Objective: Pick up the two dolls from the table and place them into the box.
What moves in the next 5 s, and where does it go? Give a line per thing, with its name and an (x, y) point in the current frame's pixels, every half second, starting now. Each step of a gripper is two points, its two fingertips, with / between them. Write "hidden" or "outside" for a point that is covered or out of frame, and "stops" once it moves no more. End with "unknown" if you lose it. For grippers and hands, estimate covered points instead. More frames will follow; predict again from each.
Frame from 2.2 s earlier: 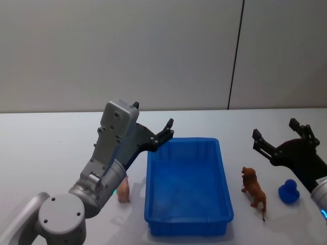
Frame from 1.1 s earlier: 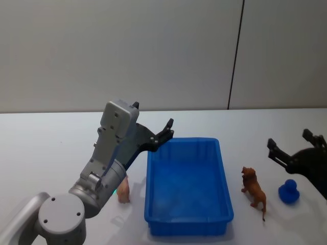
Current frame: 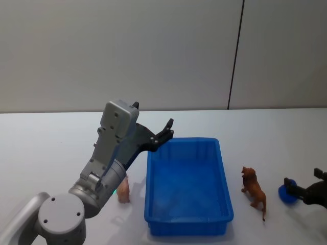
blue rubber duck: (289, 192) (289, 192) (287, 185) (284, 178) (271, 159) (238, 156) (207, 179) (198, 203) (199, 206) stops
robot's right gripper: (286, 183)/(314, 174) (278, 196)/(305, 186) (277, 196)/(293, 190) (277, 185)/(289, 181) (265, 162)/(275, 157) (232, 159)/(239, 154) (197, 175)/(207, 166) (188, 182)/(208, 164) (210, 179)/(233, 161) (236, 184)/(261, 169) (246, 194)/(271, 180)

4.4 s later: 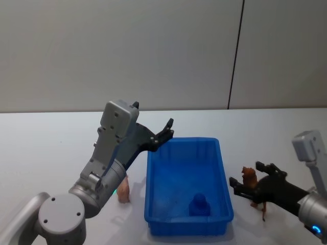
blue rubber duck: (199, 206) (199, 206) (199, 206) (199, 206) (199, 206) (199, 206) (199, 206) (203, 203) (209, 197) stops
brown toy lion: (253, 188) (253, 188) (253, 188) (252, 184) (249, 170) (235, 149) (210, 154) (194, 171) stops
robot's left gripper: (137, 103)/(170, 120) (137, 103)/(170, 120) (137, 103)/(170, 120) (137, 103)/(170, 120) (137, 103)/(170, 120) (137, 103)/(170, 120) (137, 103)/(170, 120) (137, 103)/(170, 120) (137, 103)/(170, 120) (135, 106)/(167, 122) (121, 125)/(153, 139)
robot's right gripper: (232, 183)/(257, 167) (245, 192)/(270, 177) (246, 200)/(269, 188) (250, 195)/(262, 189) (250, 179)/(258, 175) (238, 152)/(246, 148) (210, 157)/(218, 150) (198, 168)/(216, 154) (220, 169)/(245, 153) (238, 173)/(263, 158) (243, 174)/(268, 159)

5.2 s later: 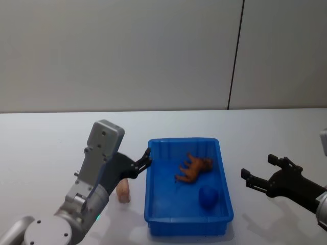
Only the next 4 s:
pink toy pig: (122, 184) (122, 184) (122, 184) (123, 182) (125, 180) (126, 179) (128, 156) (141, 135) (172, 163)
robot's left gripper: (115, 134)/(147, 148) (108, 156)/(139, 169) (107, 167)/(136, 179) (107, 173)/(135, 185) (112, 178)/(132, 187) (118, 181)/(129, 186) (119, 163)/(130, 169) (130, 133)/(142, 139) (153, 129)/(170, 140)

